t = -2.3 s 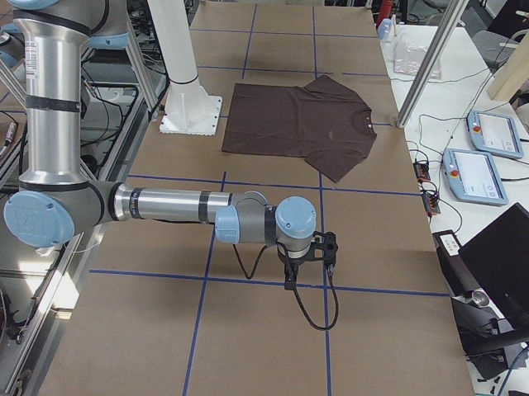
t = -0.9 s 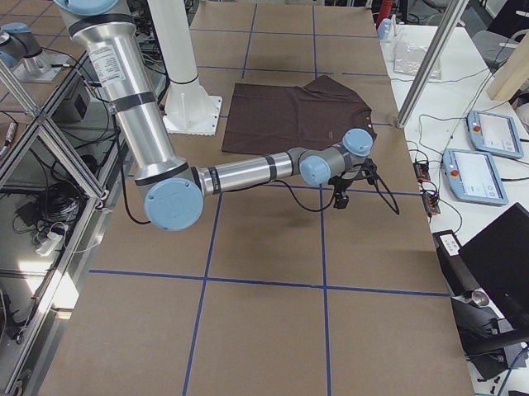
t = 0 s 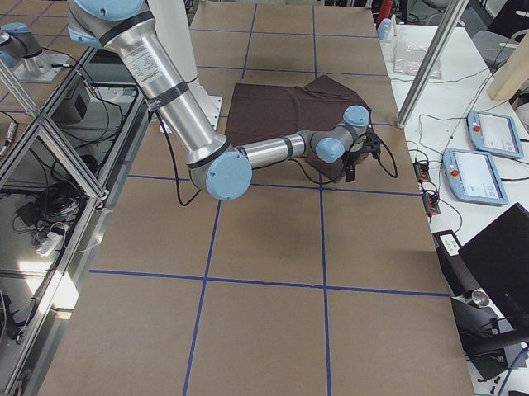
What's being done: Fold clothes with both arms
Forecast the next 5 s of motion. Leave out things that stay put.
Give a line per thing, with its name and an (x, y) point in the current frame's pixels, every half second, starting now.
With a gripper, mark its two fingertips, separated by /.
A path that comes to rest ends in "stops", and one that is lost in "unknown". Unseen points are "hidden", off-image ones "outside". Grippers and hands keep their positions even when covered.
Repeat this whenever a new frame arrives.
robot's left gripper: outside/(319, 1) outside/(319, 1) outside/(318, 1) outside/(318, 1) outside/(318, 1) outside/(318, 1) outside/(318, 1) outside/(318, 2) outside/(319, 2) outside/(322, 3) (332, 19)/(329, 26)
robot's right gripper: (345, 164)/(348, 181) (339, 165)/(341, 182) (338, 167)/(340, 183) (335, 168)/(337, 184) (334, 173)/(335, 185) (335, 174)/(335, 181) (337, 170)/(337, 170) (342, 142)/(342, 142) (336, 128)/(336, 128) (335, 125)/(337, 131) (338, 123)/(340, 138)

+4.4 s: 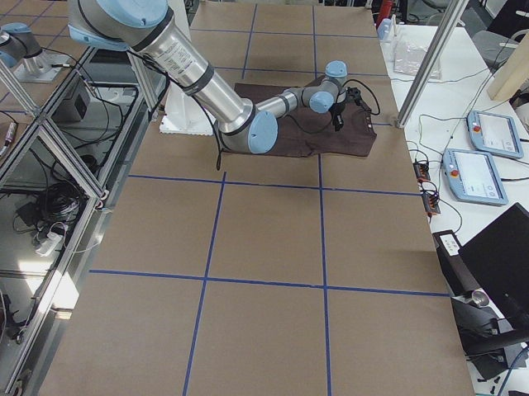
robot's left gripper: outside/(321, 3) (332, 15)/(329, 22) (325, 46)/(325, 53) (320, 63)/(322, 71) (321, 68)/(323, 77) (322, 70)/(324, 78) (322, 72)/(324, 79) (323, 75)/(324, 80) (324, 78)/(324, 78) (331, 83)/(331, 83) (326, 98)/(326, 99)
robot's right gripper: (335, 125)/(337, 130) (338, 122)/(340, 137) (336, 136)/(338, 154) (330, 145)/(332, 163) stops

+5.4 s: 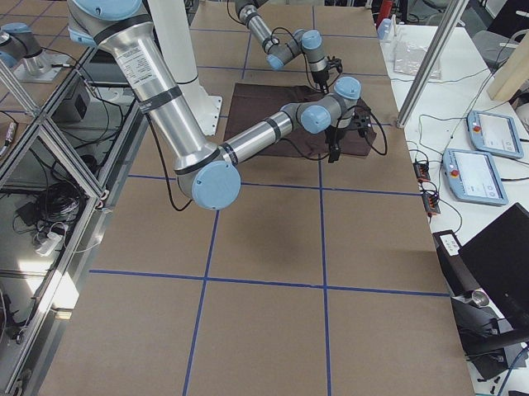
robot's left gripper: (328, 102)/(328, 103) (328, 101)/(329, 106) (314, 84)/(315, 93) (300, 64)/(298, 72) (299, 62)/(297, 70) (298, 61)/(297, 69) (298, 61)/(297, 69) (298, 61)/(297, 69) (296, 61)/(295, 69) (265, 69)/(268, 76) (239, 77)/(243, 85)
robot's right gripper: (327, 144)/(330, 162) (326, 143)/(329, 161) (309, 140)/(309, 158) (263, 138)/(258, 154) (230, 139)/(224, 154) (226, 142)/(220, 156) (224, 145)/(220, 155) (223, 150)/(222, 153) (224, 150)/(224, 150) (229, 146)/(229, 146) (232, 141)/(232, 141)

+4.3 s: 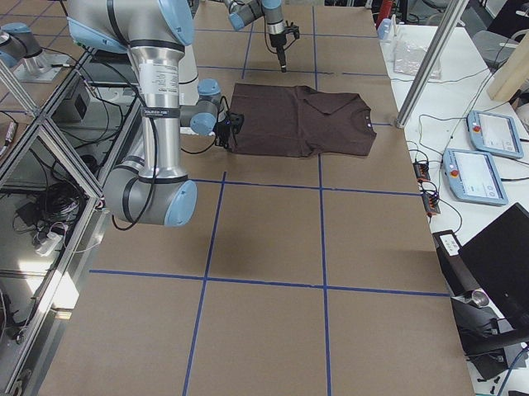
dark brown T-shirt: (299, 121) (300, 121) (301, 121) (301, 121) (301, 121) (302, 121) (302, 121) (294, 118) (286, 115) (288, 115) (295, 117)
robot's left gripper: (281, 65)/(283, 72) (247, 74)/(250, 82) (235, 79)/(238, 88) (235, 81)/(238, 88) (235, 82)/(238, 89) (236, 83)/(238, 88) (237, 85)/(237, 85) (234, 75)/(234, 75) (227, 63)/(227, 63) (221, 55)/(221, 55) (247, 53)/(247, 53)
robot's right gripper: (227, 148)/(227, 148) (231, 142)/(231, 143) (233, 139)/(233, 139) (235, 138)/(235, 138) (236, 138)/(236, 138) (236, 138)/(236, 138) (237, 138)/(237, 138) (235, 132)/(235, 132) (219, 122)/(219, 122) (217, 120)/(217, 120) (252, 123)/(252, 123)

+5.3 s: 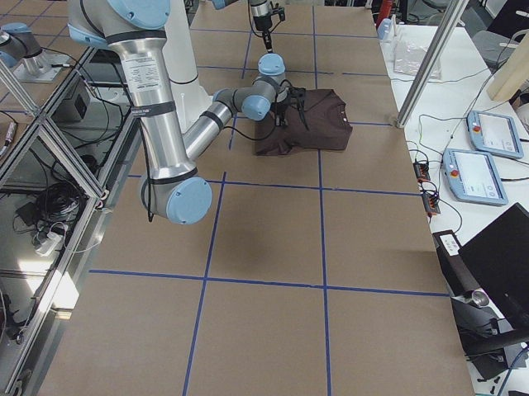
dark brown T-shirt: (299, 118) (305, 118) (312, 118) (312, 118) (313, 118) (313, 118) (312, 119) (312, 119) (312, 119) (312, 119) (305, 125)
robot's left gripper: (270, 56)/(270, 56) (298, 60)/(298, 60) (315, 69)/(315, 70) (325, 73)/(325, 73) (328, 74)/(328, 74) (329, 74)/(329, 75) (328, 70)/(330, 77) stops
robot's right gripper: (281, 125)/(281, 125) (317, 128)/(317, 129) (339, 136)/(339, 136) (345, 134)/(345, 134) (345, 136)/(345, 137) (344, 135)/(344, 137) (329, 130)/(327, 144) (296, 138)/(294, 155) (287, 142)/(285, 157) (287, 147)/(286, 157) (287, 150)/(287, 150)

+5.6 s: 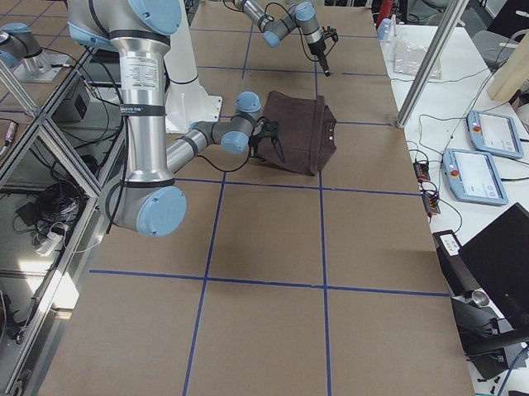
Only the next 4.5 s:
dark brown T-shirt: (295, 133) (284, 137) (273, 142) (263, 146) (263, 146) (263, 146) (264, 144) (265, 143) (272, 138) (294, 124)
robot's left gripper: (325, 68)/(328, 76) (321, 68)/(323, 76) (293, 79)/(297, 86) (259, 95)/(266, 102) (257, 98)/(263, 105) (260, 99)/(266, 105) (262, 100)/(266, 105) (266, 102)/(266, 102) (284, 94)/(284, 94) (323, 88)/(323, 88)
robot's right gripper: (254, 154)/(254, 155) (211, 149)/(211, 151) (232, 127)/(231, 144) (250, 118)/(249, 138) (254, 116)/(252, 135) stops

